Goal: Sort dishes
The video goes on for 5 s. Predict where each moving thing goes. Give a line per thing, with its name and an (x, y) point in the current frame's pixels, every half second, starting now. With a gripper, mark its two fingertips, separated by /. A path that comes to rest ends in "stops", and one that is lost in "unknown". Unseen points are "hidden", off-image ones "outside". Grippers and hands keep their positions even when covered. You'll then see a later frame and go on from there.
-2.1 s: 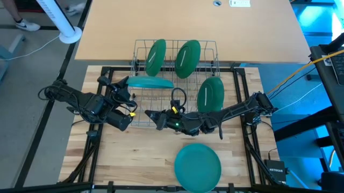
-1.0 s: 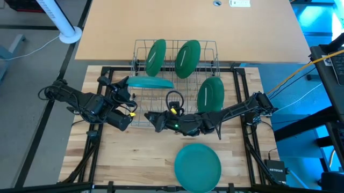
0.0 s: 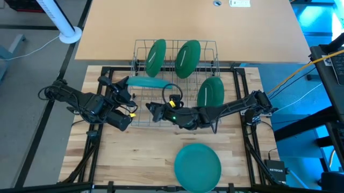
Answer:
teal plate: (149, 83) (149, 83) (150, 84) (153, 88) (157, 92) (158, 94) (162, 87) (168, 70) (165, 66) (171, 74) (176, 93)
robot's left gripper: (129, 77)/(129, 77) (129, 76)/(129, 76) (131, 79)/(131, 79) (137, 85)/(137, 85) (143, 91)/(143, 91) (144, 93)/(144, 93) (143, 93)/(145, 95) (144, 95)/(148, 101) (143, 107)/(147, 114) (135, 124)/(137, 131) (133, 124)/(136, 131)
robot's right gripper: (146, 103)/(151, 102) (146, 92)/(149, 92) (151, 84)/(155, 85) (152, 82)/(157, 83) (151, 86)/(156, 87) (152, 87)/(154, 87) (150, 89)/(151, 88) (152, 85)/(152, 85) (149, 88)/(150, 88) (165, 99)/(165, 99) (167, 118)/(167, 118)

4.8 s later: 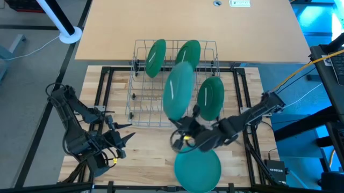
teal plate: (178, 91) (172, 95) (168, 98) (174, 98) (173, 93) (172, 93) (171, 93) (170, 92) (172, 88) (177, 87) (180, 89)
robot's right gripper: (169, 116)/(170, 116) (163, 117)/(163, 117) (161, 122)/(161, 122) (166, 119)/(167, 119) (166, 115)/(166, 115) (169, 118)/(169, 117) (170, 119)/(171, 119) (175, 115)/(175, 115) (175, 111)/(175, 111) stops

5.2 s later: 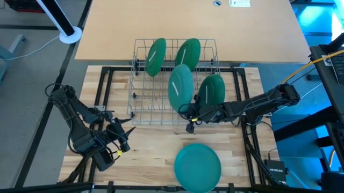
teal plate: (181, 89) (181, 88) (183, 89) (184, 91) (181, 95) (181, 98) (182, 99) stops
robot's left gripper: (132, 120)/(136, 126) (132, 120)/(136, 126) (132, 120)/(136, 126) (132, 120)/(136, 126) (132, 120)/(136, 126) (132, 120)/(136, 126) (132, 120)/(136, 127) (132, 120)/(136, 127) (133, 122)/(137, 129) (148, 144)/(151, 151) (171, 157)/(175, 162)
robot's right gripper: (178, 112)/(178, 112) (178, 112)/(178, 111) (181, 111)/(181, 111) (181, 112)/(181, 111) (177, 118)/(177, 118) (176, 120)/(178, 117) (181, 122)/(183, 118) (186, 119)/(188, 116) (193, 119)/(194, 115) (204, 143)/(202, 138) (218, 172)/(217, 166)

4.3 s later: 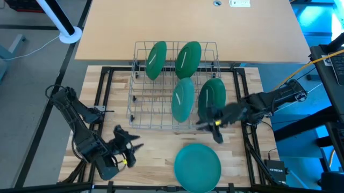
teal plate: (198, 168) (198, 168) (198, 168) (198, 169) (198, 172) (198, 175) (196, 181) (190, 186) (187, 168) (184, 145) (175, 125)
robot's left gripper: (139, 135)/(143, 142) (165, 154)/(168, 160) (173, 164)/(177, 167) (175, 161)/(179, 164) (178, 159)/(181, 161) (179, 160)/(180, 160) (181, 166)/(181, 166) (175, 177)/(175, 177) (162, 151)/(162, 151) (160, 133)/(160, 133) (159, 114)/(159, 114)
robot's right gripper: (196, 129)/(196, 124) (214, 160)/(212, 154) (220, 191)/(218, 184) outside/(215, 190) outside/(214, 189) outside/(214, 189) outside outside (245, 191)/(243, 182) (239, 181)/(239, 173) (220, 164)/(220, 156)

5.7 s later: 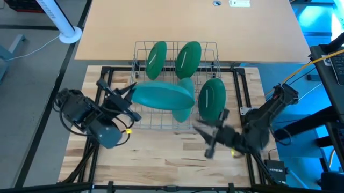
teal plate: (162, 96) (158, 80) (154, 74) (155, 73) (154, 74) (155, 76) (156, 76) (157, 78) (159, 82) (161, 88) (161, 93)
robot's left gripper: (137, 83)/(137, 83) (141, 71)/(141, 71) (142, 65)/(142, 65) (141, 64)/(141, 64) (142, 67)/(142, 67) (143, 67)/(143, 67) (143, 68)/(143, 68) (143, 70)/(143, 70) (143, 77)/(143, 77) (146, 97)/(148, 102) (144, 116)/(146, 122)
robot's right gripper: (193, 128)/(195, 121) (182, 97)/(184, 92) (179, 71)/(182, 69) (170, 82)/(172, 80) (176, 73)/(177, 72) (167, 91)/(169, 86) (169, 88)/(171, 82) (174, 78)/(177, 73) (174, 73)/(175, 73) (170, 80)/(170, 80) (162, 91)/(162, 91)

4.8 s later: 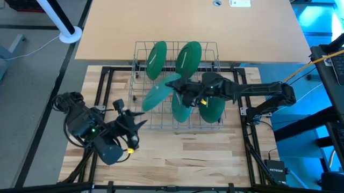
teal plate: (162, 92) (160, 94) (159, 95) (161, 98) (161, 100) (160, 98) (160, 95) (161, 93) (160, 96) stops
robot's left gripper: (145, 111)/(148, 117) (143, 119)/(145, 125) (141, 122)/(144, 127) (141, 121)/(144, 127) (146, 123)/(148, 129) (149, 117)/(152, 122) (152, 107)/(155, 112) (153, 103)/(156, 107) (154, 103)/(156, 107) (139, 100)/(140, 101) (129, 102)/(129, 102)
robot's right gripper: (166, 86)/(166, 86) (160, 98)/(160, 98) (160, 99)/(160, 99) (163, 103)/(162, 103) (163, 103)/(162, 103) (164, 95)/(163, 95) (165, 93)/(163, 92) (165, 89)/(164, 89) (164, 94)/(163, 94) stops

